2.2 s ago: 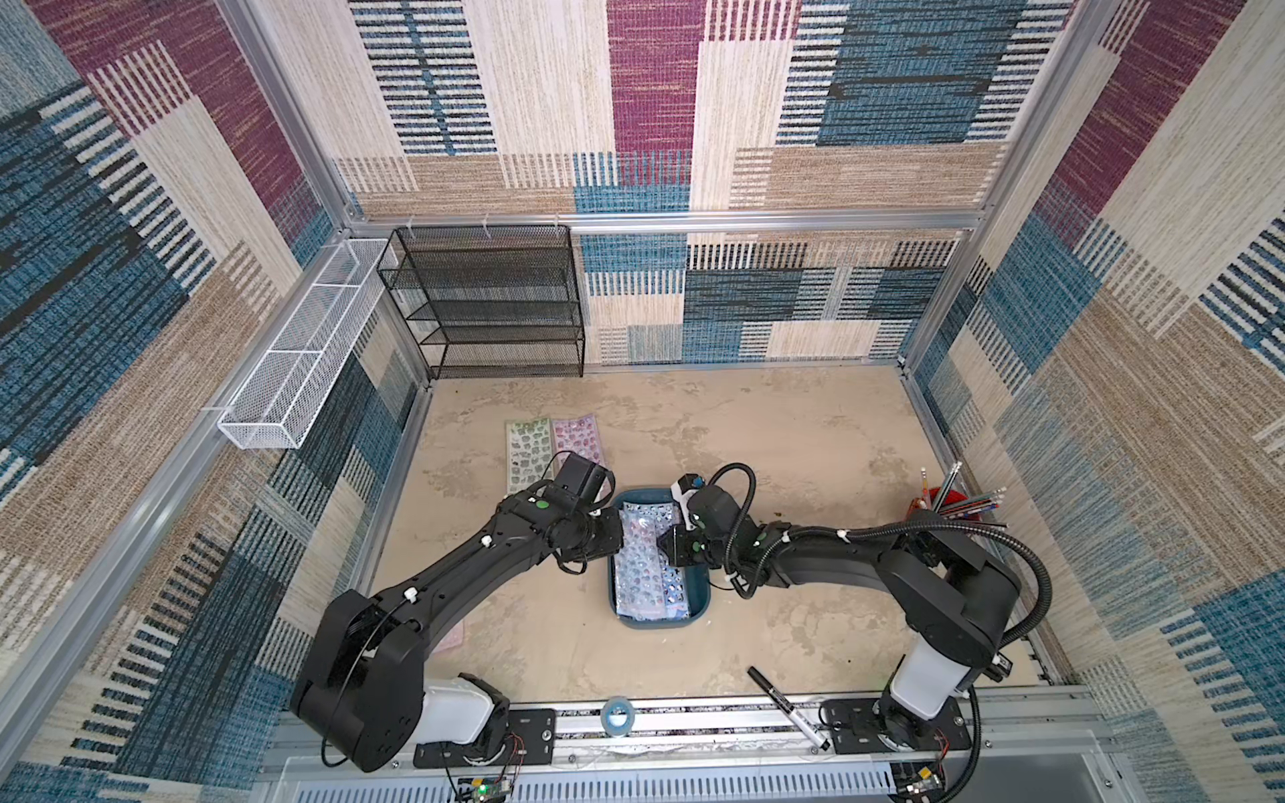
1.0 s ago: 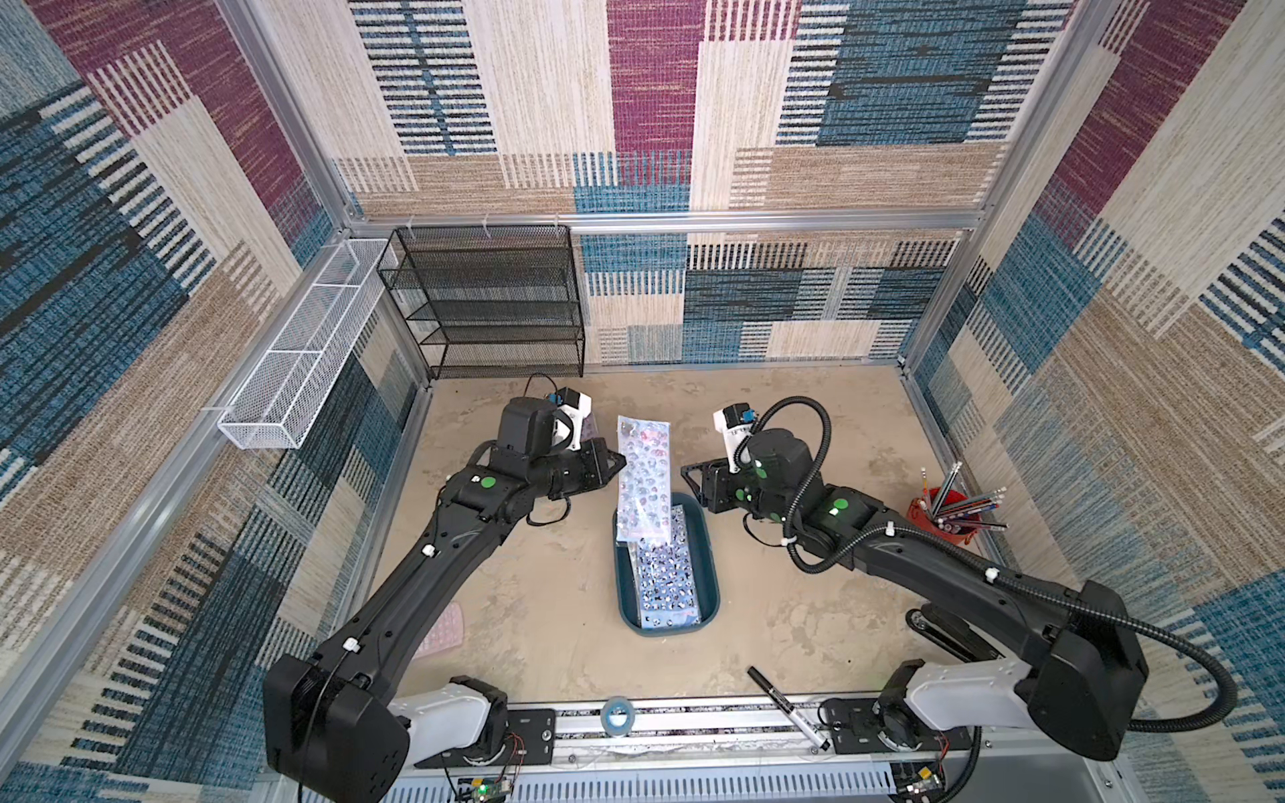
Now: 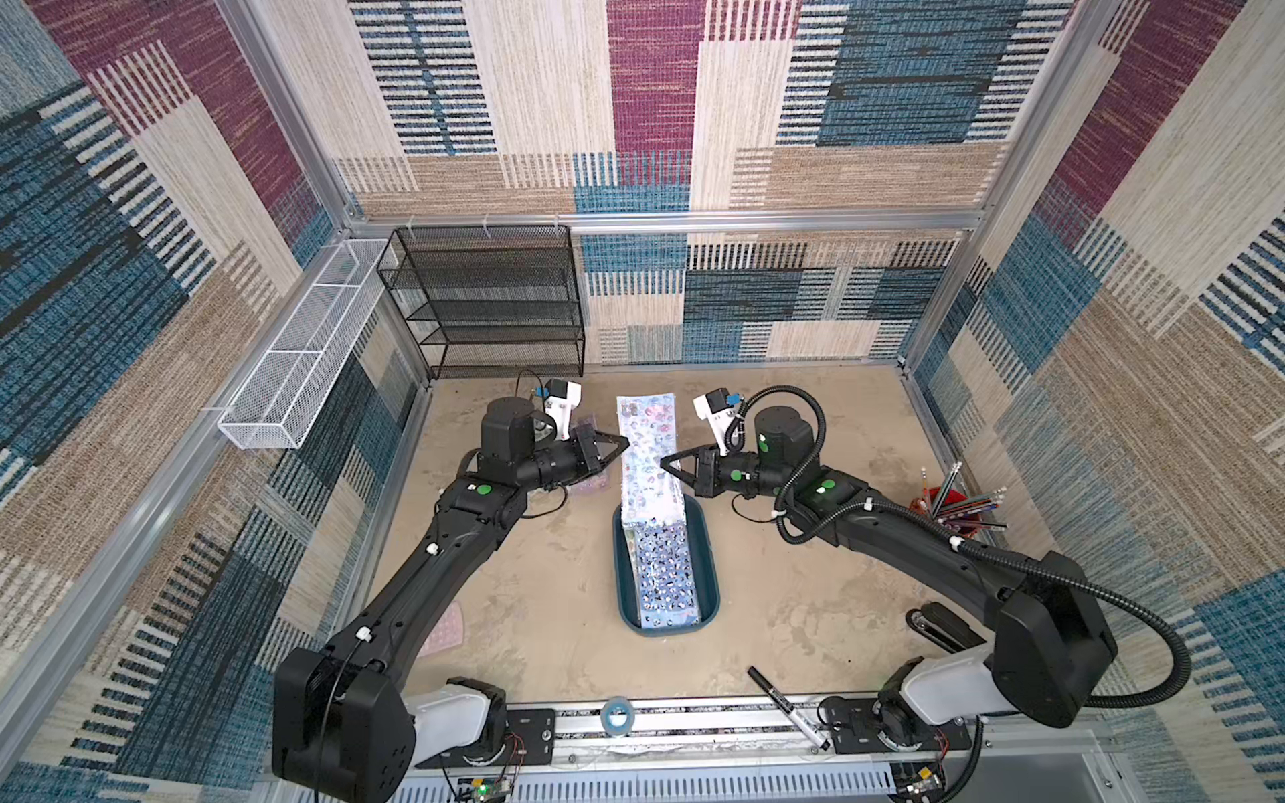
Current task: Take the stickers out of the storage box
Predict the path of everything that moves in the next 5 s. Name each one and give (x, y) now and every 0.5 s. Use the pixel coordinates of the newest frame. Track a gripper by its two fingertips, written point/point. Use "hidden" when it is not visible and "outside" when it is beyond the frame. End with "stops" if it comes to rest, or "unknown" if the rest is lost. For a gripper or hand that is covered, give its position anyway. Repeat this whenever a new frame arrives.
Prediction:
pale blue sticker sheet: (650, 458) (644, 424) (639, 424) (643, 442) stops
robot's left gripper: (628, 443)/(628, 442) (576, 454)/(616, 441) (544, 468)/(589, 453) (542, 472)/(587, 455) (544, 475)/(589, 458) (551, 511)/(587, 499) (576, 541)/(613, 533) (597, 540)/(630, 532) (606, 531)/(625, 526) (608, 539)/(629, 534) (608, 544)/(630, 540)
robot's right gripper: (662, 462)/(663, 462) (657, 425)/(658, 424) (649, 419)/(650, 419) (650, 444)/(652, 444) (647, 433)/(667, 432) (685, 436)/(686, 436) (675, 529)/(675, 529) (645, 556)/(646, 555) stops

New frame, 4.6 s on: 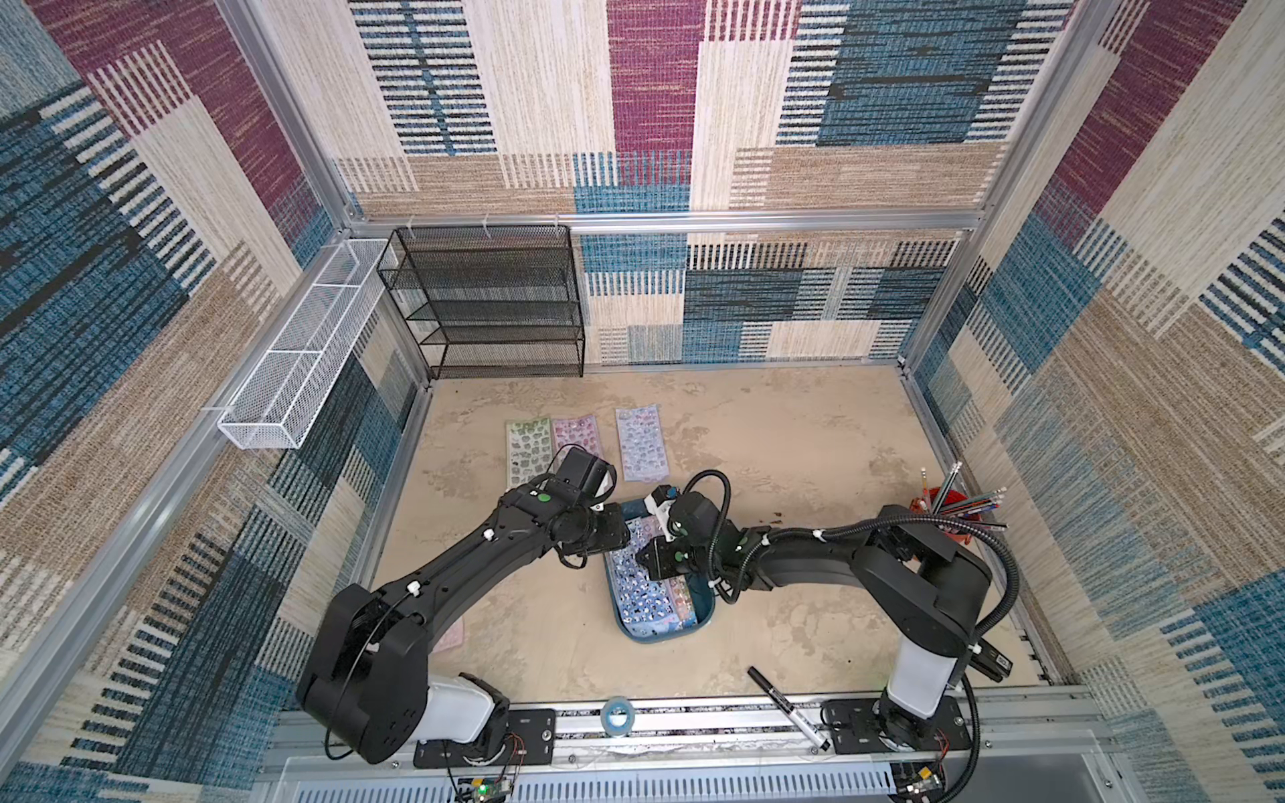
dark blue patterned sticker sheet: (642, 576) (642, 576) (642, 576) (642, 576) (644, 576) (651, 578) (651, 532) (659, 493) (659, 454) (683, 438) (706, 430)
robot's left gripper: (609, 541)/(630, 536) (608, 544)/(632, 540) (599, 547)/(631, 544) (605, 541)/(637, 537) (612, 552)/(643, 548) (630, 556)/(632, 556) (641, 501)/(643, 501) (644, 463)/(645, 463) (635, 449)/(650, 445) (602, 451)/(633, 444) (590, 458)/(623, 447)
robot's right gripper: (639, 560)/(639, 560) (642, 560)/(643, 560) (643, 560)/(643, 560) (644, 560)/(644, 560) (644, 561)/(644, 561) (649, 560)/(650, 560) (673, 488)/(699, 487) (679, 480)/(700, 474) (673, 466)/(673, 466) (706, 430)/(707, 430) (721, 433)/(722, 433)

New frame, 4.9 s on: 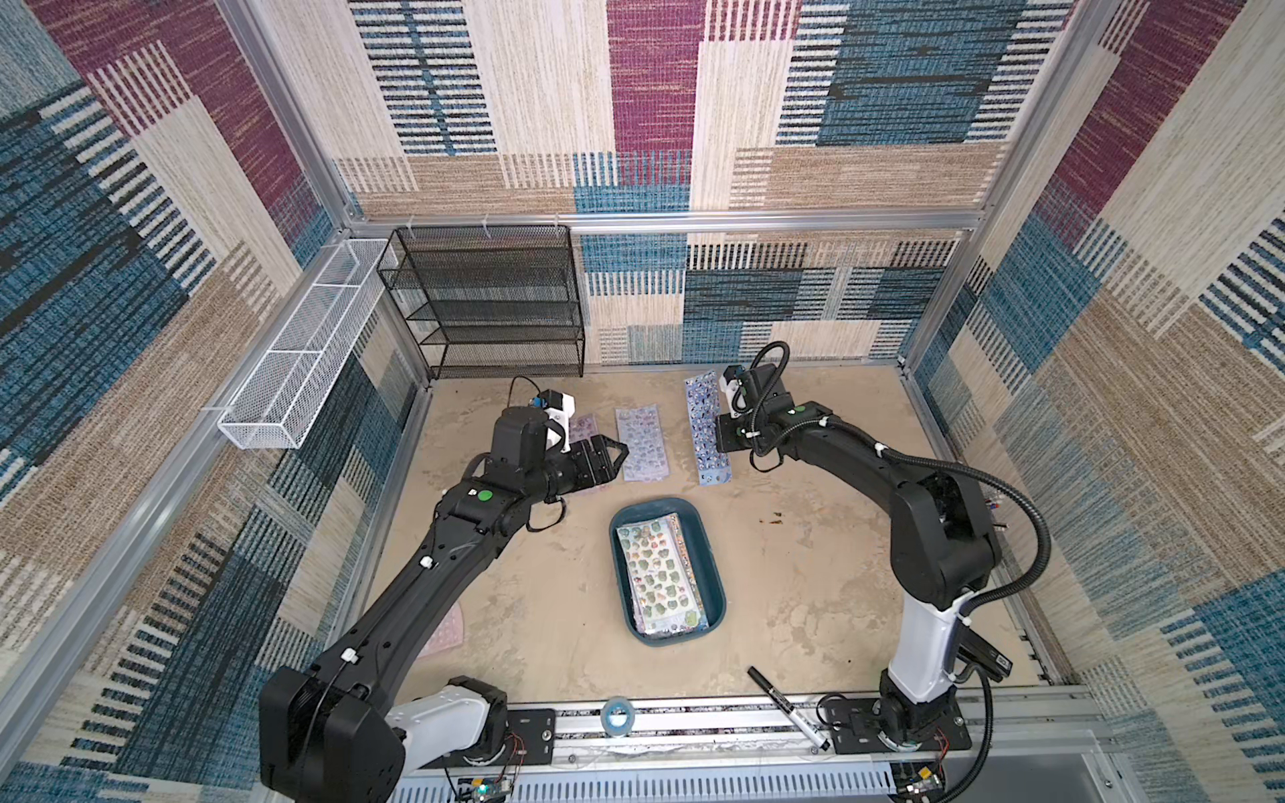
teal storage box: (667, 570) (667, 570) (667, 570) (667, 570) (667, 570) (667, 570) (667, 570) (667, 570) (667, 570) (662, 577) (638, 586)
white sheet with green stickers: (661, 574) (661, 574) (661, 574) (661, 574) (661, 574) (661, 574) (661, 574) (661, 574) (661, 574) (658, 581) (635, 590)
robot's left gripper: (593, 459)/(626, 449) (589, 466)/(621, 454) (593, 462)/(622, 450) (582, 467)/(612, 456) (581, 479)/(610, 467) (580, 476)/(610, 464) (579, 483)/(609, 471) (586, 510)/(620, 498) (594, 551)/(627, 545) (616, 555)/(618, 555) (587, 566)/(590, 565)
robot's right gripper: (720, 432)/(721, 431) (718, 433)/(719, 433) (714, 438)/(735, 434) (725, 421)/(726, 421) (701, 454)/(702, 454) (714, 459)/(715, 459) (703, 446)/(705, 447) (724, 506)/(741, 505) (726, 497)/(745, 497) stops

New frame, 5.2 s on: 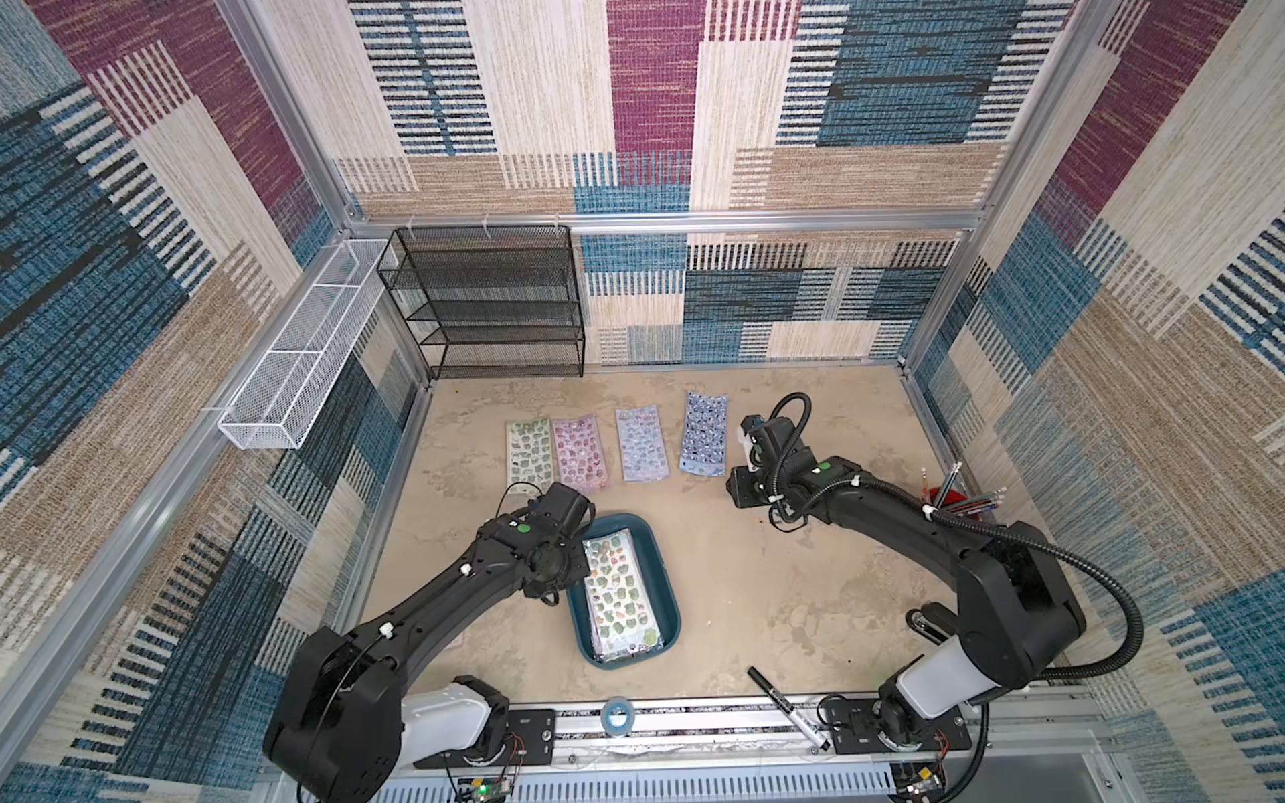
teal storage box: (622, 590) (630, 578) (657, 564) stops
white sheet with green stickers: (620, 594) (626, 582) (653, 568) (658, 568) (651, 568) (642, 568) (640, 568) (640, 561) (640, 539) (629, 498) (642, 495)
robot's left gripper: (565, 575)/(569, 574) (572, 566)/(576, 565) (608, 549)/(611, 548) (611, 547)/(614, 546) (612, 546)/(615, 545) (602, 523)/(618, 516) (608, 537)/(613, 535) (618, 538)/(619, 537) (626, 493)/(628, 492) (602, 457)/(603, 457) (619, 452)/(619, 452)
robot's right gripper: (728, 485)/(745, 484) (711, 483)/(727, 481) (668, 523)/(682, 517) (673, 562)/(674, 561) (640, 572)/(640, 571) (638, 578)/(639, 578) (637, 578)/(638, 578) (641, 576)/(642, 576) (659, 501)/(668, 500) (672, 482)/(683, 478) (668, 461)/(684, 452)

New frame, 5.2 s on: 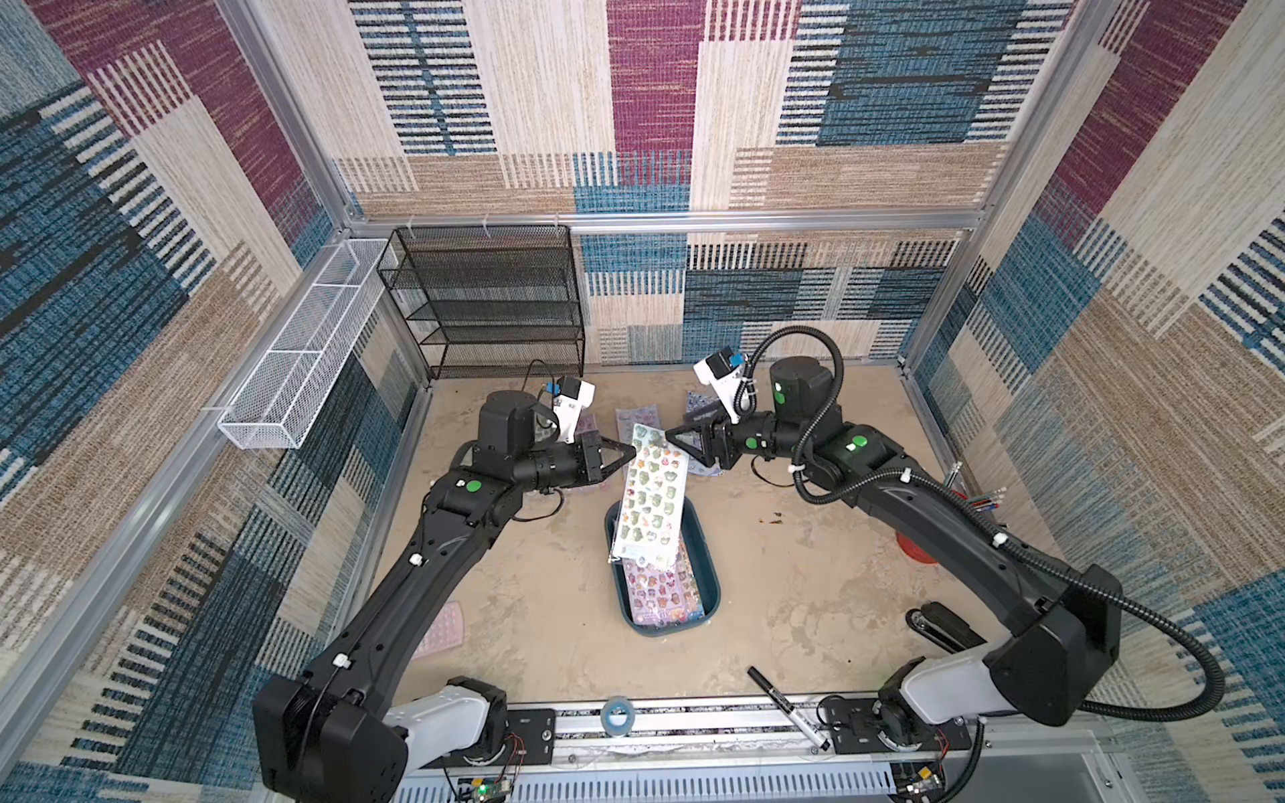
white sheet with green stickers: (650, 498) (655, 518) (642, 532) (646, 540) (657, 498) (668, 456) (697, 404) (701, 401) (691, 408) (685, 433) (678, 458)
robot's left gripper: (633, 452)/(634, 452) (645, 468)/(646, 468) (649, 478)/(649, 478) (648, 483)/(649, 483) (650, 482)/(650, 482) (606, 457)/(633, 454) (624, 452)/(645, 435) (687, 404)/(690, 400) (682, 404)/(683, 404) (660, 475)/(661, 475) (665, 476)/(666, 476)
robot's right gripper: (667, 434)/(684, 421) (664, 438)/(680, 419) (683, 463)/(695, 441) (677, 462)/(688, 443) (684, 493)/(684, 493) (701, 461)/(701, 461) (749, 415)/(750, 415) (744, 417)/(745, 417) (731, 422)/(746, 419) (700, 436)/(715, 423) (692, 480)/(694, 475)

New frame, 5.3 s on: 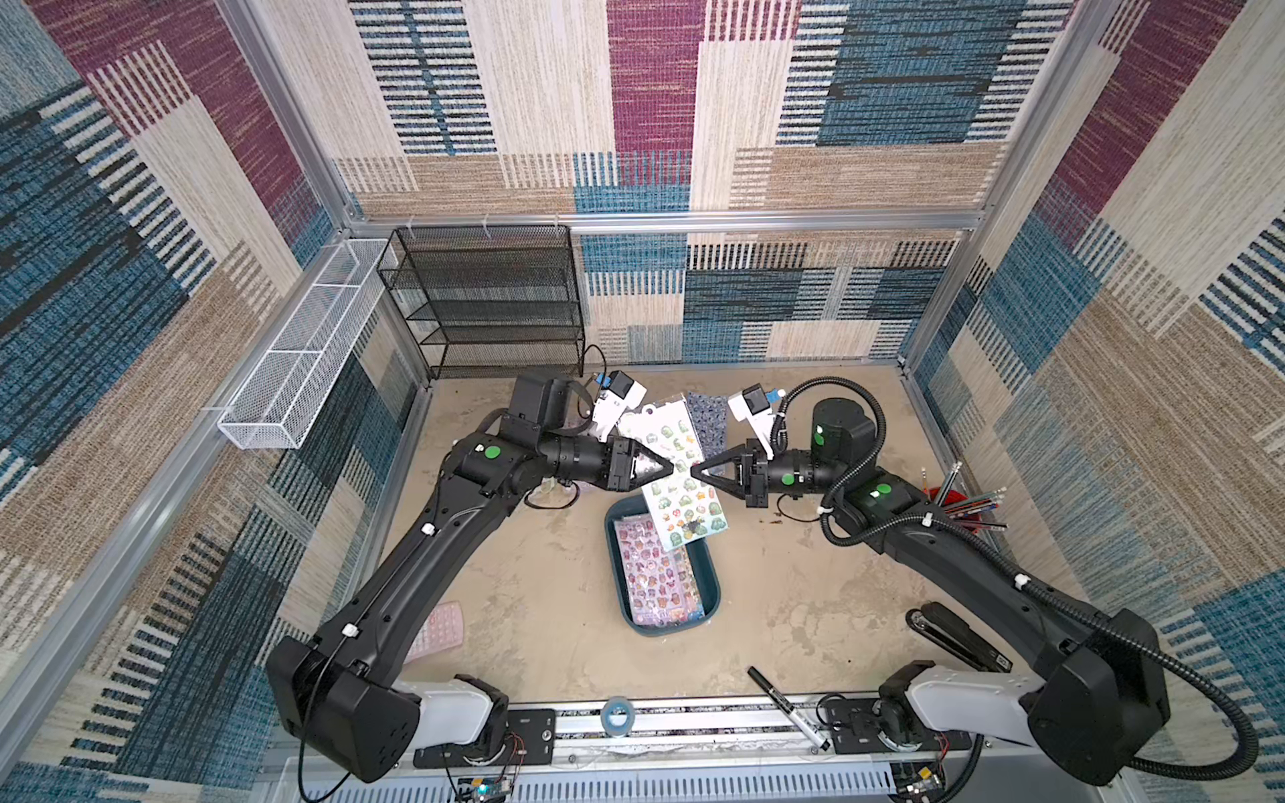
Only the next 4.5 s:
white sheet with green stickers: (675, 474) (714, 450) (753, 426) (762, 438) stops
robot's left gripper: (661, 467)/(672, 469) (577, 450)/(615, 456) (548, 459)/(591, 463) (553, 465)/(595, 468) (560, 462)/(600, 464) (557, 472)/(599, 473) (571, 519)/(607, 514) (590, 530)/(623, 524) (599, 545)/(631, 539) (616, 543)/(628, 541)
robot's right gripper: (692, 470)/(692, 470) (744, 400)/(745, 400) (773, 411)/(773, 411) (776, 437)/(776, 438) (776, 432)/(794, 433) (764, 409)/(786, 410) (705, 499)/(707, 499) (683, 539)/(684, 538) (668, 549)/(669, 548) (665, 541)/(669, 540)

